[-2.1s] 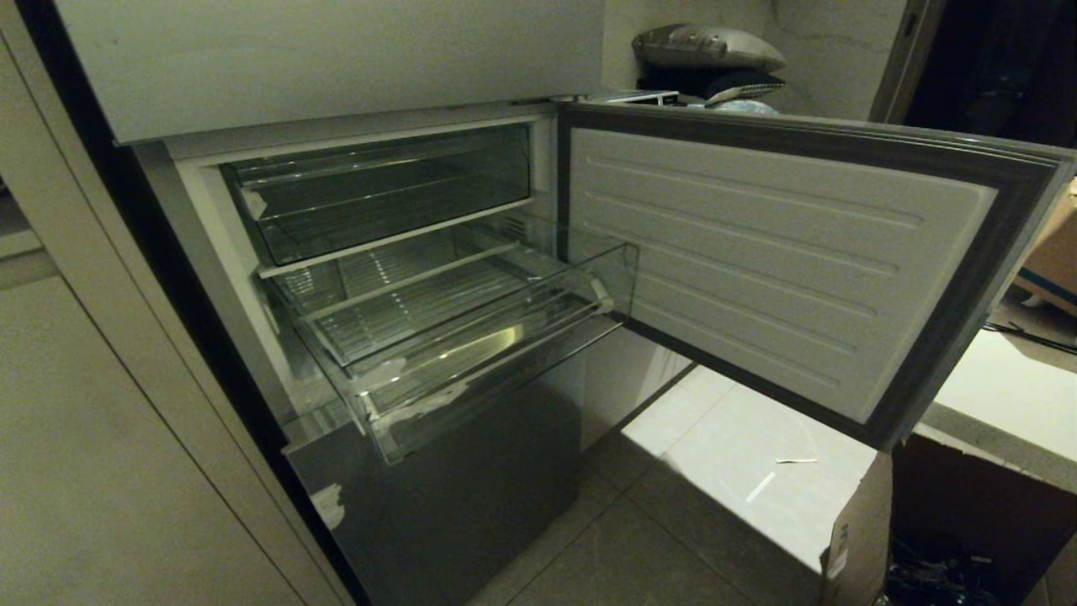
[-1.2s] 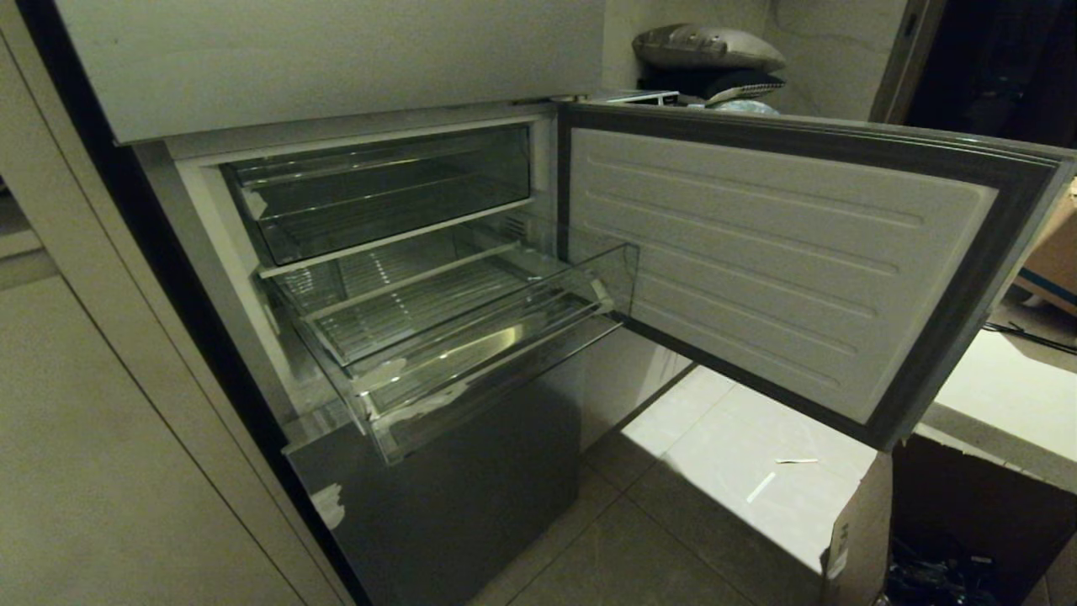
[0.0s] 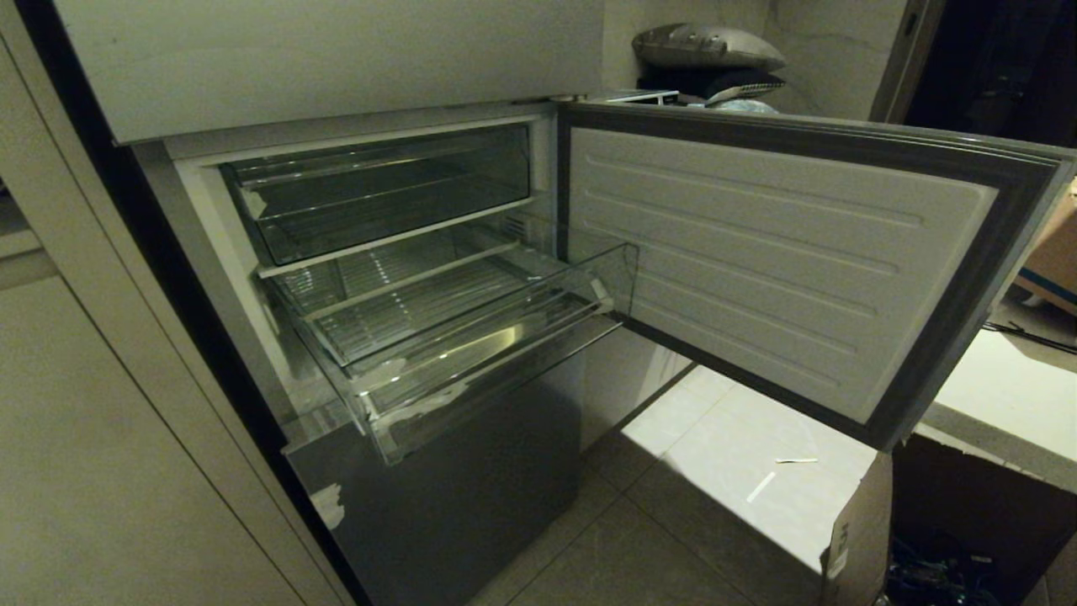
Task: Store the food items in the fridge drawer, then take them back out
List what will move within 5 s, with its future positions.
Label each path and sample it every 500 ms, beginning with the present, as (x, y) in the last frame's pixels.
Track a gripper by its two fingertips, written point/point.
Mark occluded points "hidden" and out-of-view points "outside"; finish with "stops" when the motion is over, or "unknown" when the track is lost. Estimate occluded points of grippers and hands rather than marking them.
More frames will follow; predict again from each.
green bell pepper: hidden hidden hidden hidden hidden (1070, 442) (1054, 473) (1049, 471) (1034, 420) (941, 303) (835, 233)
clear plastic fridge drawer: (451, 327) (451, 327) (451, 327) (451, 327) (451, 327) (451, 327) (468, 326) (593, 322) (700, 324) (738, 327) (739, 327)
gray fridge door with white lining: (779, 264) (779, 264) (779, 264) (779, 264) (779, 264) (779, 264) (795, 266) (916, 280) (1008, 294) (1036, 300) (1037, 300)
robot's right gripper: outside outside outside outside/(997, 182) outside (1017, 418)/outside (992, 442)/(1071, 409) (983, 444)/(1060, 411) (968, 399)/(1041, 370) (871, 255)/(927, 235) (763, 200)/(812, 191)

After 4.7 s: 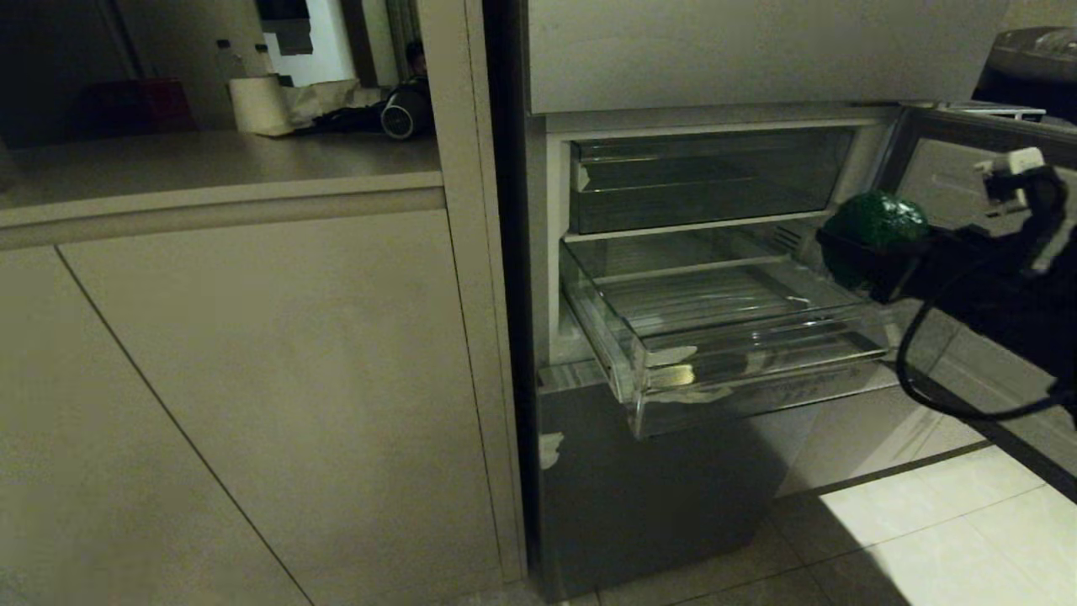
green bell pepper: (875, 241) (806, 233) (825, 320) (816, 314) (804, 311) (758, 305) (621, 291) (511, 292) (492, 293) stops
clear plastic fridge drawer: (739, 327) (739, 327) (739, 327) (739, 327) (739, 327) (700, 322) (559, 319) (437, 329) (417, 332) stops
gray fridge door with white lining: (1037, 300) (1037, 300) (1037, 300) (1037, 300) (1037, 300) (1012, 293) (891, 277) (760, 262) (736, 259) stops
robot's right gripper: (809, 210)/(860, 197) (742, 202)/(794, 193) (732, 212)/(791, 204) (809, 201)/(822, 200) (962, 334)/(965, 333) (1018, 407)/(1020, 406) (1035, 413)/(1038, 413) outside outside outside outside

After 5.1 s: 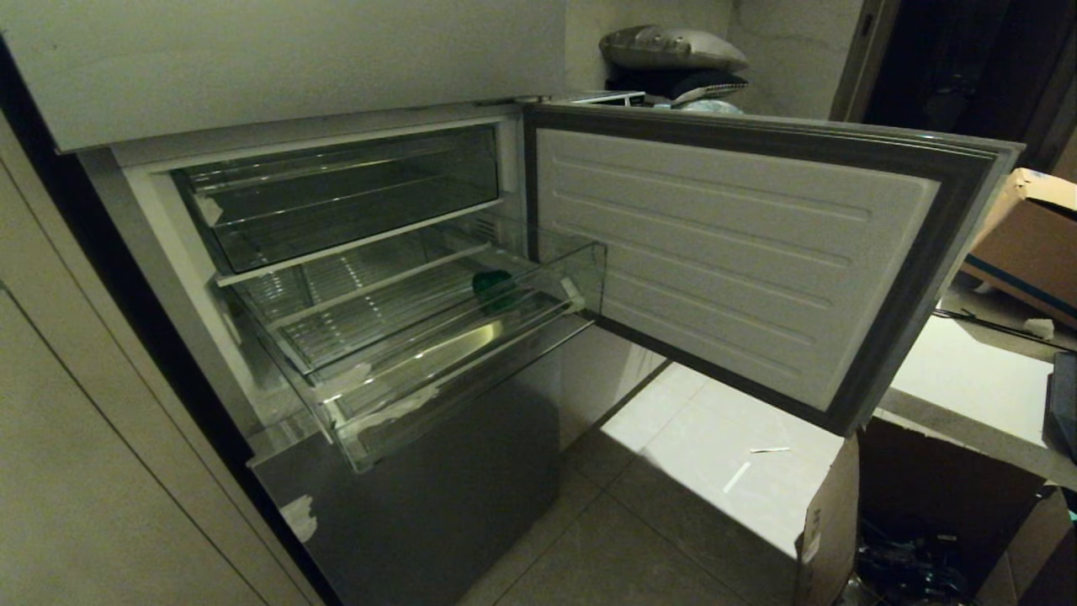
green bell pepper: (493, 293) (493, 293) (493, 293) (493, 293) (493, 293) (493, 293) (493, 293) (552, 296) (649, 302) (747, 308) (856, 322)
round brown bun: hidden hidden hidden hidden hidden hidden hidden hidden hidden (1016, 436) (973, 359)
clear plastic fridge drawer: (417, 332) (417, 332) (417, 332) (417, 332) (417, 332) (417, 332) (417, 332) (480, 330) (584, 328) (689, 326) (800, 332)
gray fridge door with white lining: (737, 259) (737, 259) (737, 259) (737, 259) (737, 259) (737, 259) (737, 259) (796, 267) (895, 279) (994, 292) (1051, 307)
robot's right gripper: outside outside (1036, 328)/outside (1030, 339)/outside (1042, 345)/outside (1063, 333)/outside outside outside (1053, 427)/outside (951, 426)/(1024, 417) (892, 340)/(953, 326)

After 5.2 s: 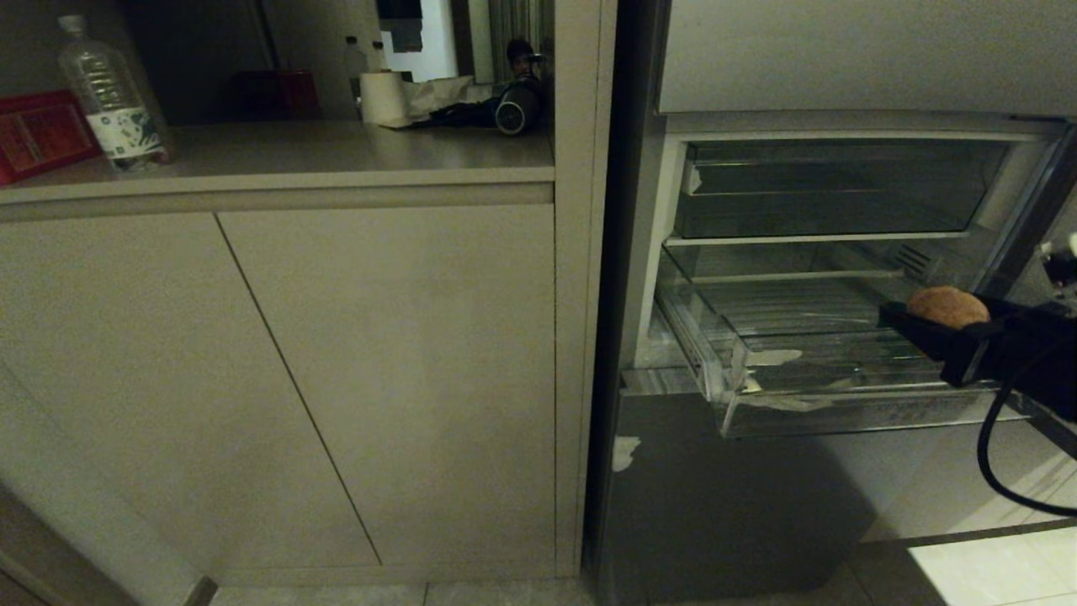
green bell pepper: (902, 330) (910, 328) (910, 328) (910, 328) (910, 328) (910, 328) (888, 313) (845, 282) (821, 268) stops
round brown bun: (947, 313) (922, 263) (842, 321) (819, 326) (796, 326) (772, 326) (759, 313) (733, 283) (719, 268) stops
clear plastic fridge drawer: (846, 337) (853, 337) (853, 337) (853, 337) (853, 337) (853, 336) (840, 321) (817, 295) (804, 281) stops
robot's right gripper: (872, 287)/(931, 271) (850, 237)/(906, 222) (819, 233)/(880, 220) (833, 242)/(885, 233) (913, 354)/(915, 354) (896, 354)/(898, 354) (847, 328)/(849, 329) (792, 292)/(793, 292) (769, 274)/(770, 275) (780, 292)/(781, 292) (886, 327)/(888, 327)

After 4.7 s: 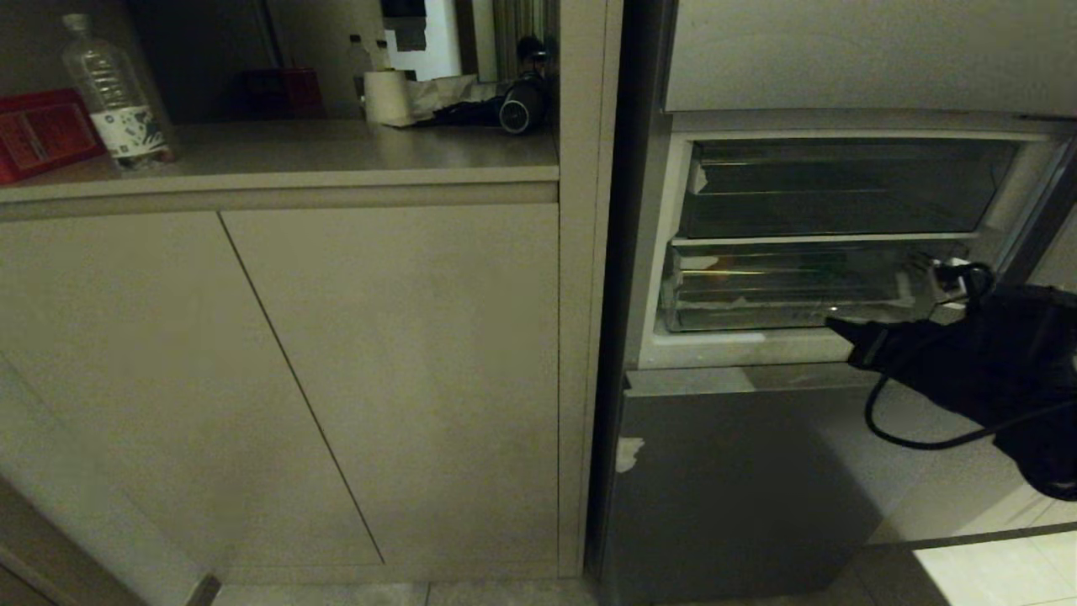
green bell pepper: (821, 268) (821, 268) (821, 268) (776, 263) (731, 258) (608, 258) (473, 259) (459, 259) stops
round brown bun: (719, 268) (719, 268) (719, 268) (678, 266) (638, 264) (518, 271) (385, 278) (372, 279) stops
clear plastic fridge drawer: (804, 281) (804, 281) (804, 281) (757, 276) (710, 272) (576, 275) (429, 279) (414, 279) stops
gray fridge door with white lining: (1069, 313) (1069, 313) (1069, 313) (1055, 307) (1042, 300) (931, 286) (806, 270) stops
robot's right gripper: (815, 301)/(816, 302) (995, 376)/(997, 376) outside outside outside outside outside outside outside outside outside

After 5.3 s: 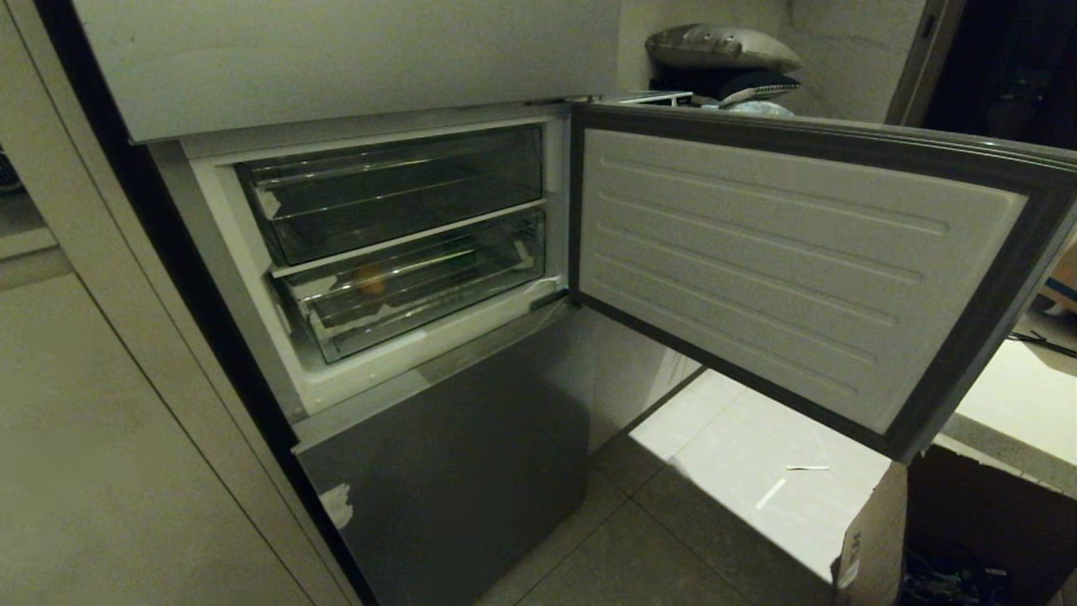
gray fridge door with white lining: (798, 269) (798, 269) (798, 269) (784, 281) (771, 292) (753, 304) (662, 317) (546, 321) (464, 331) (433, 331) (421, 328)
robot's right gripper: outside (1025, 253)/(1026, 254) (1014, 257)/(1016, 258) (989, 263)/(990, 264) (952, 307)/(953, 308) (865, 327)/(866, 328) (728, 294)/(729, 294) (571, 248)/(572, 248) (466, 275)/(468, 274) (432, 281)/(434, 280) (420, 288)/(421, 288)

